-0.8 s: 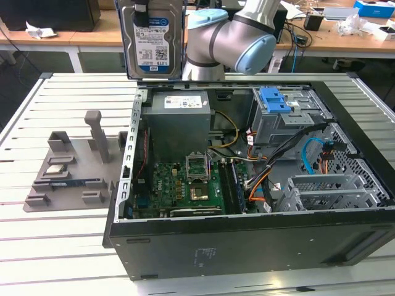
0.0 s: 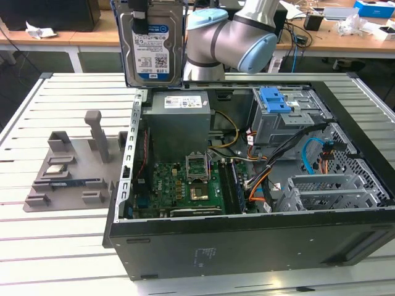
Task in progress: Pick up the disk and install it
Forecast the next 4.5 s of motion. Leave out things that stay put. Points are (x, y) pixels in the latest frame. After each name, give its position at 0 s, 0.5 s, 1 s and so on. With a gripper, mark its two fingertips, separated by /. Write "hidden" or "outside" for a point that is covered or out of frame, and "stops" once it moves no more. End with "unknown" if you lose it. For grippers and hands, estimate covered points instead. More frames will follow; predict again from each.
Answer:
hard disk drive in blue caddy: (151, 44) (151, 48) (150, 52) (150, 56) (150, 59) (149, 63) (149, 67) (149, 71) (148, 76) (147, 80)
robot gripper: (141, 33)/(142, 28) (140, 37)/(141, 32) (139, 40)/(141, 36) (139, 44)/(140, 40) (138, 48)/(140, 44) (138, 52)/(139, 48) (137, 56)/(138, 52) (137, 61)/(138, 56) (136, 66)/(137, 61) (136, 70)/(137, 65)

